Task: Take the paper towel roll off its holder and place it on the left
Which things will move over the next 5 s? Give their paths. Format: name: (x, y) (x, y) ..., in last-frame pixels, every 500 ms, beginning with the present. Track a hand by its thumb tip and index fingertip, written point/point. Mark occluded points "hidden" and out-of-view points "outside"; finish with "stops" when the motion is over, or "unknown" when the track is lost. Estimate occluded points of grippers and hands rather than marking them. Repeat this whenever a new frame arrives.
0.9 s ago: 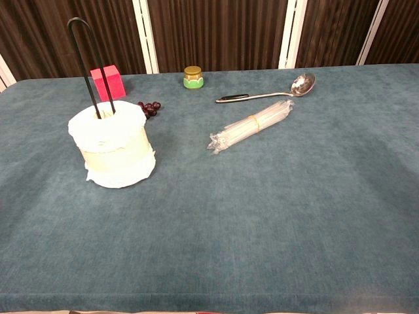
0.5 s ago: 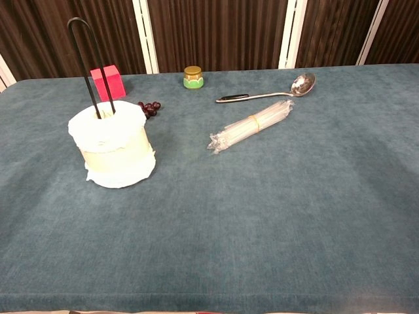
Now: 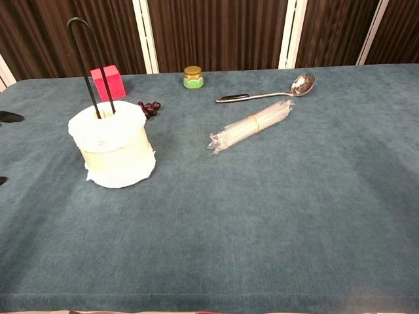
white paper towel roll: (113, 144) (113, 144) (137, 143) (143, 145) (144, 145) (143, 146) (130, 101) (96, 31) (58, 0) (10, 8) (0, 91)
black wire towel holder: (107, 113) (107, 113) (132, 111) (138, 113) (138, 113) (138, 114) (139, 114) (130, 112) (137, 111) stops
five-fingered robot hand: (7, 179)/(24, 118) (67, 162)/(79, 114) (118, 141)/(115, 94) (140, 150)/(131, 103) (144, 151)/(132, 108) (137, 144)/(131, 109) (119, 92)/(114, 56) outside outside outside outside

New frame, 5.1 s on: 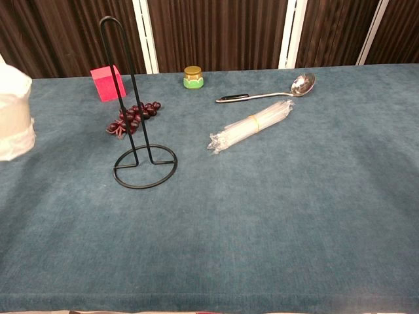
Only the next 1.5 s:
white paper towel roll: (0, 111) (0, 156) (0, 166) (0, 170)

